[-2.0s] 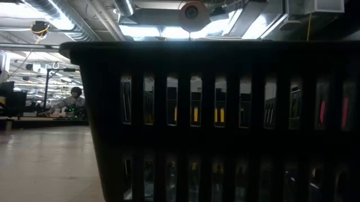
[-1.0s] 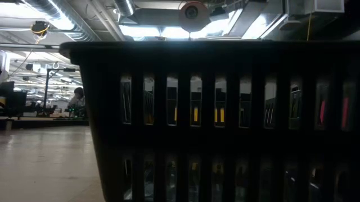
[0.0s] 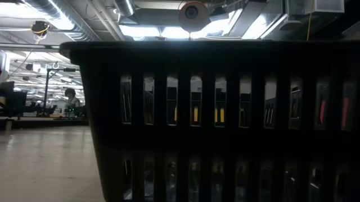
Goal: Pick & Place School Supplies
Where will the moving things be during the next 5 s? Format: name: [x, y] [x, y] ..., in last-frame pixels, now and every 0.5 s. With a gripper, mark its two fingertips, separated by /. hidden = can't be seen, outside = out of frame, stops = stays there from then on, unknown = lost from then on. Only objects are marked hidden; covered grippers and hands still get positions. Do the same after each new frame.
left gripper: outside outside outside outside [165, 82]/[185, 78] [178, 113]/[191, 111] [182, 118]/[190, 117] [183, 105]/[189, 104] [183, 90]/[190, 88] outside outside

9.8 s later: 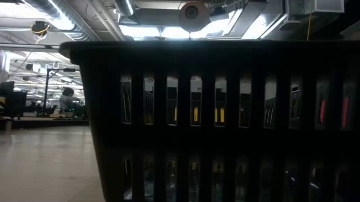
left gripper: outside outside outside outside outside [104, 70]/[141, 56] [96, 66]/[129, 56] [75, 54]/[94, 49] [66, 45]/[79, 40] [66, 39]/[78, 32] [71, 31]/[81, 23]
right gripper: outside outside outside outside outside outside outside [211, 14]/[239, 25] [192, 36]/[231, 49] [183, 70]/[231, 79] [183, 93]/[231, 101]

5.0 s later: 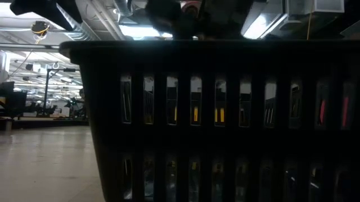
black slotted plastic basket: [231, 123] [231, 123] [231, 123] [231, 123] [231, 123] [231, 123] [227, 122] [219, 118] [214, 115] stops
right gripper: [183, 93]/[231, 101] [183, 140]/[231, 149] [185, 158]/[229, 165] [190, 168]/[222, 173] [197, 171]/[214, 174] [202, 174]/[214, 176] [205, 176]/[217, 178] [205, 175]/[218, 176] [205, 168]/[218, 170] [205, 138]/[217, 140] [203, 89]/[213, 92]

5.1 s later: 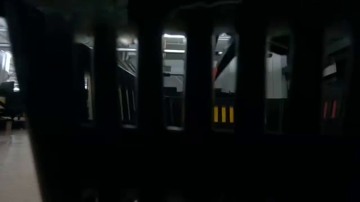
left gripper: [72, 29]/[82, 20] [72, 29]/[82, 20] [72, 29]/[82, 20] [79, 33]/[90, 24] [102, 47]/[117, 39] [148, 85]/[165, 80] [178, 111]/[194, 108] [183, 115]/[194, 112] [186, 114]/[196, 112] [190, 113]/[198, 111] [190, 115]/[198, 113]
right gripper: [202, 79]/[213, 82] [194, 85]/[211, 89] [194, 95]/[213, 97] [198, 85]/[218, 86] [205, 53]/[226, 53] outside outside outside outside outside outside

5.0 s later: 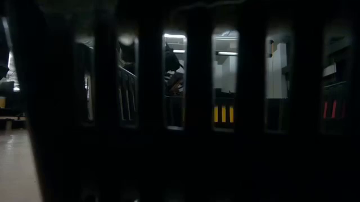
left gripper: [190, 115]/[198, 113] [190, 115]/[198, 113] [190, 115]/[198, 113] [192, 113]/[200, 111] [193, 111]/[201, 108] [194, 110]/[202, 107] [194, 111]/[202, 108] [194, 112]/[202, 109] stops

